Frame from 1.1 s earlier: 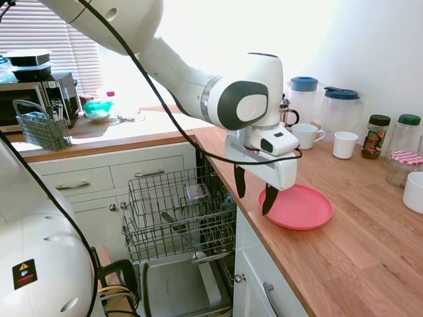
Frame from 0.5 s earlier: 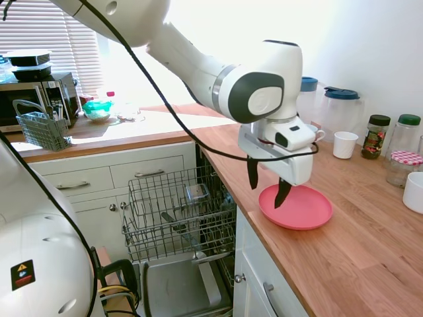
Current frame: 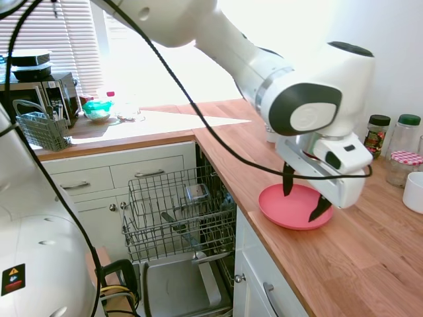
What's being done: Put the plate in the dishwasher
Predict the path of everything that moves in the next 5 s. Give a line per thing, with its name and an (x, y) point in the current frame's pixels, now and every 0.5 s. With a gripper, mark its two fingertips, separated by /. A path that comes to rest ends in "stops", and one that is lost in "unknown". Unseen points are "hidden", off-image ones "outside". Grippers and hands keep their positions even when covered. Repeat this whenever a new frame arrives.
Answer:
pink plate: (295, 207) (295, 207) (295, 207) (295, 206) (293, 204) (291, 203) (288, 201) (285, 199) (258, 186) (218, 162) (169, 156)
robot gripper: (286, 196)/(309, 222) (297, 207)/(321, 234) (299, 213)/(323, 240) (297, 207)/(319, 234) (292, 204)/(313, 228) (296, 208)/(311, 226) (300, 213)/(308, 224) (302, 215)/(304, 221) (277, 195)/(279, 201) (235, 162)/(237, 168) (179, 149)/(184, 155)

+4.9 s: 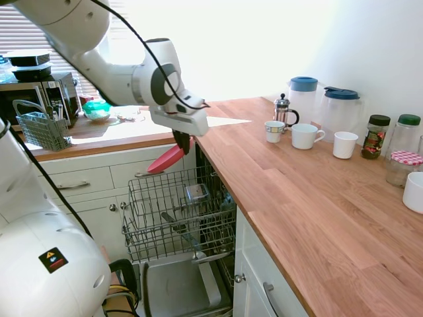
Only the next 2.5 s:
pink plate: (171, 156) (162, 158) (161, 169) (163, 184) (164, 188) (159, 193)
robot gripper: (181, 149)/(186, 155) (169, 149)/(173, 153) (166, 159)/(170, 161) (168, 173)/(171, 174) (168, 180)/(172, 181) (162, 188)/(166, 187)

